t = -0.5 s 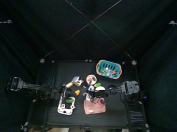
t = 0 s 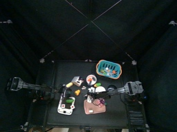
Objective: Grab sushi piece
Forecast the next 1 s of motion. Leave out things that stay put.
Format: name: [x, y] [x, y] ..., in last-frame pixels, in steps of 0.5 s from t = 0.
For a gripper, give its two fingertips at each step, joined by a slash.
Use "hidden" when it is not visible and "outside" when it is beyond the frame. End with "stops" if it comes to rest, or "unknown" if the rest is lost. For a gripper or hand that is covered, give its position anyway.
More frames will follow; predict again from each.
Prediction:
robot's right gripper: [85, 98]/[86, 93] [89, 110]/[89, 105] [90, 114]/[90, 108]

